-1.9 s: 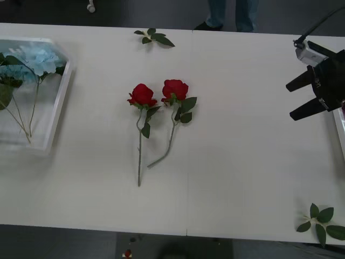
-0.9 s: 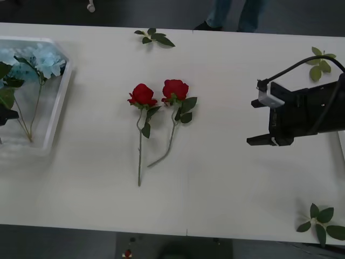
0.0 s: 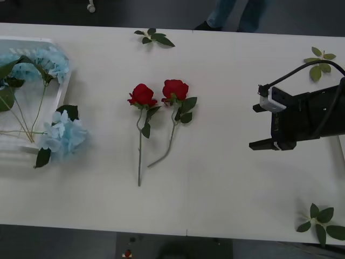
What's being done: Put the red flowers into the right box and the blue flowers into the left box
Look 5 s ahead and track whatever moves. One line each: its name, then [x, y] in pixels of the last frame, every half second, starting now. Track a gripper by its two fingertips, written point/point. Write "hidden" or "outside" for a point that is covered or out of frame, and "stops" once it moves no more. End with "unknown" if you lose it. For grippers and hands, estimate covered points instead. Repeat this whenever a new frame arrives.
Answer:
red rose with straight stem: [142, 125] [142, 125] [142, 125] [142, 125] [142, 125] [142, 125] [142, 125] [142, 125] [133, 120] [104, 97] [116, 56]
robot's left gripper: outside [79, 89]/[66, 88] [110, 100]/[89, 97] [126, 115]/[99, 113] [139, 126]/[109, 126] [152, 131]/[123, 129] [154, 137]/[127, 133] [144, 135]/[136, 134] [138, 132]/[137, 132] [88, 111]/[87, 111] [118, 68]/[117, 68]

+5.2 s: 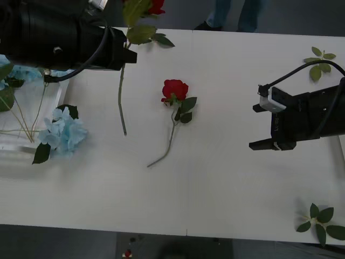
red rose with straight stem: [131, 44] [171, 31] [194, 33] [202, 34] [210, 35] [212, 35] [212, 36] [212, 37] [230, 34] [258, 27] hidden
robot's left gripper: [133, 58]/[133, 58] [179, 36]/[178, 36] [203, 37]/[202, 37] [216, 38]/[215, 38] [221, 37]/[221, 37] [221, 37]/[221, 37] [221, 37]/[221, 37] [221, 37]/[221, 37] [234, 37]/[212, 37] [236, 36]/[211, 37] [161, 58]/[142, 53]
robot's right gripper: [250, 144]/[254, 111] [249, 157]/[252, 125] [260, 101]/[258, 79] [221, 117]/[228, 105] [201, 111]/[212, 104] [190, 85]/[204, 82] [195, 85]/[201, 84] [197, 87]/[198, 87] [202, 90]/[202, 90] [289, 67]/[289, 67] outside

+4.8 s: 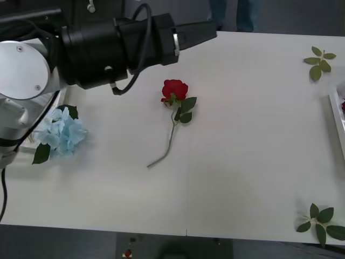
red rose with curved stem: [174, 117] [174, 117] [174, 117] [174, 117] [174, 117] [174, 117] [174, 117] [174, 117] [169, 115] [166, 114] [159, 110]
robot's left gripper: [214, 26]/[191, 28] [90, 83]/[67, 70] [80, 109]/[44, 102] [137, 114]/[104, 110] [165, 108]/[135, 106] [179, 111]/[151, 107] [189, 124]/[162, 118] [180, 129]/[153, 122] [177, 120]/[158, 115] [167, 118]/[167, 118] [160, 121]/[159, 121]
robot's right gripper: outside outside outside outside outside outside [322, 73]/[341, 79] [283, 107]/[309, 100] [266, 122]/[291, 110] [277, 135]/[302, 120] [272, 132]/[297, 118]

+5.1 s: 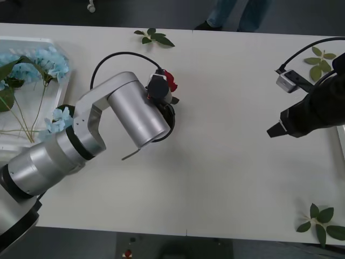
red rose with curved stem: [156, 107] [125, 66] [114, 37] [135, 23] [169, 27] [179, 43] [177, 43] [178, 43] [180, 40] [181, 38] [196, 39]
robot's left gripper: [157, 117]/[156, 117] [132, 89]/[132, 89] [121, 36]/[120, 36] [134, 24]/[134, 24] [185, 34]/[185, 34] [188, 50]/[188, 50] [186, 49]/[186, 49] [187, 48]/[186, 48] [187, 46]/[187, 46] [188, 45]/[187, 45] [192, 47]/[184, 43]
robot's right gripper: [272, 132]/[296, 118] [261, 116]/[286, 106] [258, 71]/[281, 83] [223, 73]/[241, 90] [191, 93]/[209, 94] [164, 83]/[185, 82] [164, 101]/[184, 96] [161, 106]/[181, 101] [157, 100]/[169, 97] [164, 96]/[164, 96] [166, 93]/[166, 93]

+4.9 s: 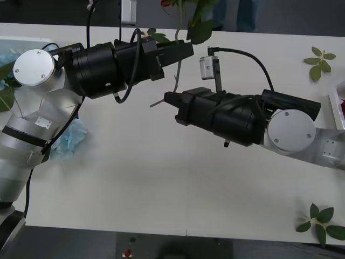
red rose with curved stem: [183, 36] [249, 53] [315, 70] hidden hidden hidden hidden [335, 132] [335, 135] stops
robot's left gripper: [191, 46]/[185, 43] [193, 46]/[183, 41] [167, 29]/[160, 27] [108, 78]/[105, 65] [116, 116]/[105, 95] [124, 142]/[107, 117] [115, 142]/[95, 114] [142, 147]/[124, 116] [152, 157]/[137, 125] [149, 167]/[139, 133] [156, 171]/[146, 137]
robot's right gripper: [165, 95]/[165, 95] [189, 58]/[189, 58] [294, 45]/[295, 45] outside outside outside outside outside outside outside [282, 75]/[290, 47]

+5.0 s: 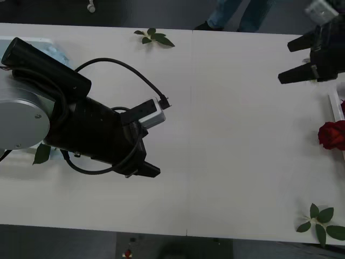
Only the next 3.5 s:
robot's left gripper: [156, 171]/[146, 137] [156, 185]/[149, 149] [150, 193]/[158, 150] [153, 192]/[170, 149] [157, 185]/[171, 142] [160, 166]/[169, 124] [142, 144]/[146, 105] [142, 146]/[145, 107]
robot's right gripper: [282, 75]/[290, 47] [263, 139]/[271, 115] [301, 122]/[296, 94] [295, 130]/[289, 100] [295, 136]/[290, 106] stops

